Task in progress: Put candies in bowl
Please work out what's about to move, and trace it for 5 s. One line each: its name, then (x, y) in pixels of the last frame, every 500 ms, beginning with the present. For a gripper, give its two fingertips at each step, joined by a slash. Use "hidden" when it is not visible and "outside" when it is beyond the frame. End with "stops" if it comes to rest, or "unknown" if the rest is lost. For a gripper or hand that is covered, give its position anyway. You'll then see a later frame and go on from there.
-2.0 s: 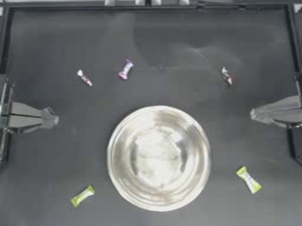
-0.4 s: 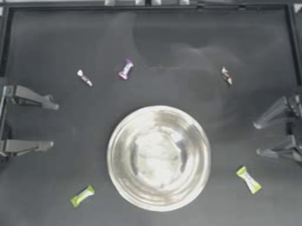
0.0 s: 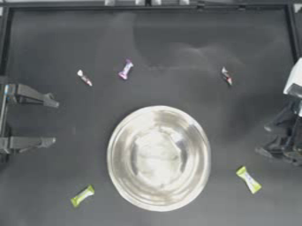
green and white wrapped candy: (249, 180) (249, 180) (249, 180) (249, 180) (249, 180) (249, 180) (248, 180) (245, 174) (228, 162) (193, 147) (168, 150)
left gripper: (59, 105)/(55, 140) (56, 106)/(53, 140) (54, 107)/(52, 140) (54, 107)/(51, 141) (54, 108)/(51, 141) (54, 108)/(51, 141) (54, 108)/(51, 141) (54, 108)/(51, 141) (54, 109)/(51, 141) (54, 111)/(51, 143) (54, 114)/(52, 144)
right gripper: (265, 127)/(256, 150) (261, 145)/(251, 165) (256, 161)/(245, 181) (254, 167)/(243, 187) (253, 169)/(241, 188) (252, 172)/(242, 188) (249, 177)/(244, 184) (246, 172)/(243, 177) (227, 159)/(224, 164) (190, 144)/(187, 150) (178, 132)/(173, 144)

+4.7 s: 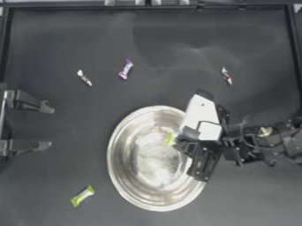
green and white wrapped candy: (180, 142) (161, 154) (147, 164) stops
left gripper: (54, 111)/(51, 143) (53, 115)/(52, 144) (52, 119)/(54, 145) (53, 126)/(60, 150) (60, 151)/(69, 172) (72, 173)/(77, 193) (80, 183)/(84, 205) (82, 184)/(88, 208) (83, 186)/(90, 207) (84, 189)/(90, 204) (86, 193)/(89, 200)
right gripper: (176, 139)/(173, 145) (179, 128)/(173, 144) (189, 115)/(180, 141) (217, 101)/(206, 133) (230, 99)/(217, 128) (235, 101)/(222, 130) (234, 103)/(223, 131) (234, 105)/(222, 133) (233, 106)/(222, 135) (232, 109)/(221, 137) (230, 110)/(220, 138)

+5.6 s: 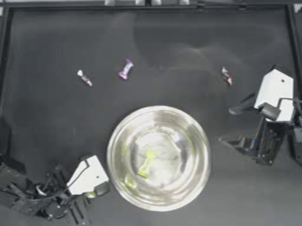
green and white wrapped candy: (87, 195) (97, 176) (108, 157) (121, 148) (138, 149) (151, 151) stops
left gripper: (85, 193)/(88, 199) (98, 173)/(100, 179) (110, 154)/(112, 160) (121, 140)/(124, 148) (130, 132)/(135, 147) (130, 118)/(137, 140) (109, 94)/(116, 121) (96, 92)/(106, 119) (91, 90)/(101, 118) (87, 90)/(96, 117) (86, 89)/(96, 116)
right gripper: (229, 111)/(219, 139) (229, 111)/(219, 140) (228, 112)/(218, 141) (228, 112)/(218, 140) (229, 111)/(218, 139) (232, 100)/(220, 127) (241, 70)/(225, 92) (239, 60)/(222, 78) (234, 62)/(218, 80) (233, 61)/(218, 77) (231, 65)/(217, 79)

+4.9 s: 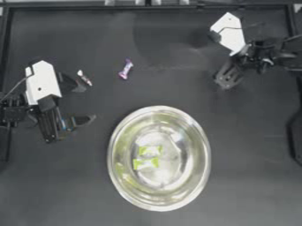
dark twist-wrapped candy: hidden hidden hidden hidden (214, 71) (190, 103) (170, 151) (166, 137) (164, 144) stops
left gripper: (86, 89)/(96, 116) (86, 89)/(96, 116) (86, 89)/(96, 116) (85, 90)/(95, 117) (84, 90)/(94, 117) (83, 90)/(93, 116) (79, 87)/(90, 112) (73, 85)/(86, 108) (66, 75)/(82, 95) (64, 74)/(79, 94) (62, 73)/(80, 88)
right gripper: (231, 64)/(216, 79) (229, 67)/(218, 78) (228, 70)/(221, 77) (227, 72)/(222, 76) (219, 71)/(214, 75) (192, 102)/(188, 107) (169, 148)/(169, 153) (165, 126)/(158, 155) (166, 123)/(160, 152) (175, 112)/(168, 141) (184, 102)/(178, 130)

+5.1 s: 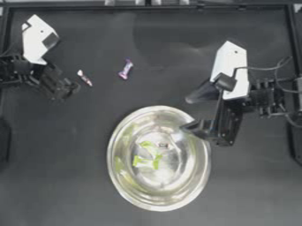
left gripper: (61, 73)/(80, 87) (63, 79)/(83, 92) (67, 80)/(92, 89) (70, 80)/(96, 85) (71, 81)/(99, 86) (72, 82)/(98, 85) (70, 81)/(97, 82) (72, 80)/(96, 80) (74, 79)/(95, 79) (77, 79)/(93, 78) (80, 80)/(90, 78)
right gripper: (186, 100)/(179, 128) (196, 91)/(188, 117) (206, 87)/(196, 111) (221, 73)/(209, 97) (223, 74)/(212, 98) (225, 76)/(214, 100) (224, 78)/(215, 101) (225, 79)/(216, 102) (226, 80)/(217, 104) (228, 80)/(219, 103) (229, 79)/(220, 103)

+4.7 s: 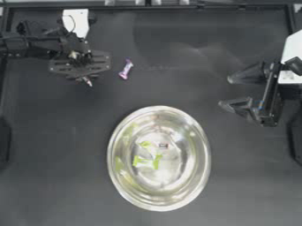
brown and white twist-wrapped candy: (85, 78) (85, 79) (87, 79) (107, 76) (127, 76) (152, 105) (152, 138) (151, 156) (149, 158) stops
left gripper: (79, 79)/(92, 78) (82, 80)/(90, 79) (85, 80)/(90, 79) (104, 77)/(110, 77) (124, 76)/(129, 78) (150, 104)/(154, 107) (151, 136)/(153, 141) (154, 143)/(154, 157) (143, 107)/(145, 131) (122, 66)/(128, 91) (119, 58)/(128, 80)
right gripper: (228, 80)/(219, 103) (229, 78)/(221, 103) (229, 78)/(220, 103) (229, 79)/(220, 103) (228, 79)/(220, 103) (227, 79)/(219, 103) (226, 80)/(218, 104) (225, 80)/(217, 104) (224, 85)/(218, 112) (227, 92)/(224, 123) (230, 92)/(226, 124)

